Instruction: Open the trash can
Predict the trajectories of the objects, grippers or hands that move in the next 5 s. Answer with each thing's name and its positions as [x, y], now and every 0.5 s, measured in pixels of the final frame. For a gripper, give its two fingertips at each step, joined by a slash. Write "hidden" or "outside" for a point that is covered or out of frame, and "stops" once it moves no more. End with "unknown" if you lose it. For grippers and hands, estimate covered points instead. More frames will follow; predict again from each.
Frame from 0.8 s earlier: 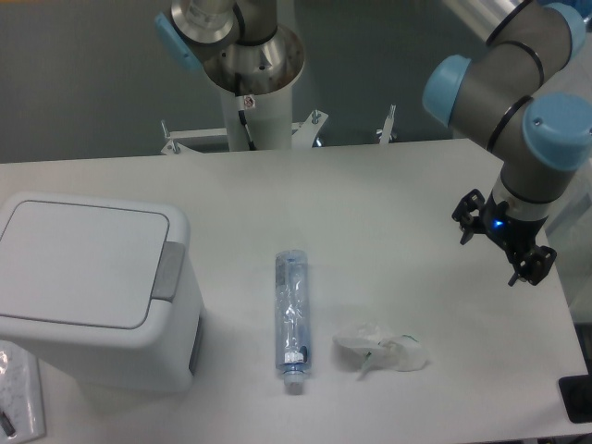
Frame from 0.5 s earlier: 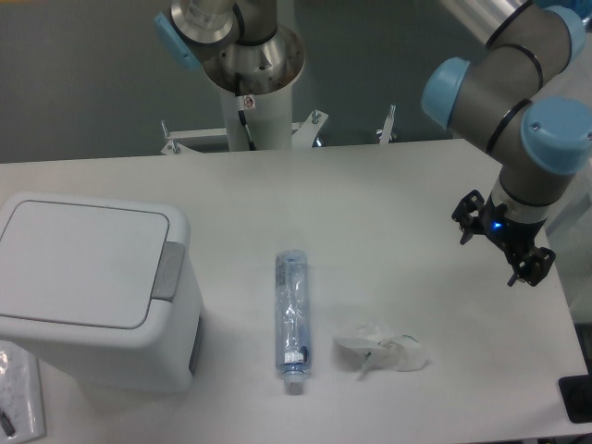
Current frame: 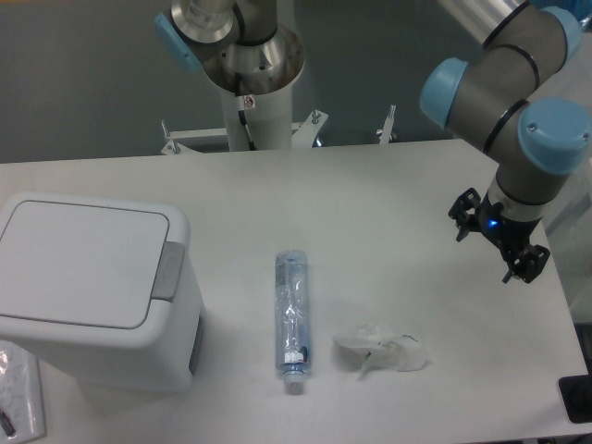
white trash can lid: [81, 264] [81, 264] [81, 264] [81, 264] [81, 264] [81, 264] [81, 264] [81, 264] [81, 264] [81, 264] [19, 235]
gripper: [508, 277]/[464, 239] [516, 255]/[471, 219] [511, 253]/[470, 214] [465, 295]/[407, 275] [406, 315]/[345, 297] [334, 319]/[265, 296] [263, 302]/[190, 280] [245, 299]/[176, 281] stops

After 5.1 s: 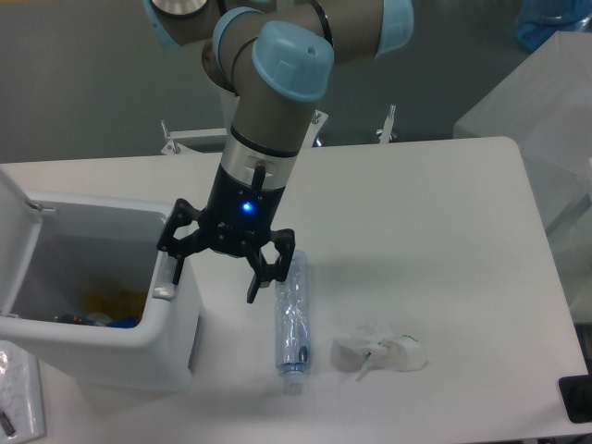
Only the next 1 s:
gripper: [248, 298]/[180, 281] [249, 296]/[180, 278] [298, 295]/[229, 278]

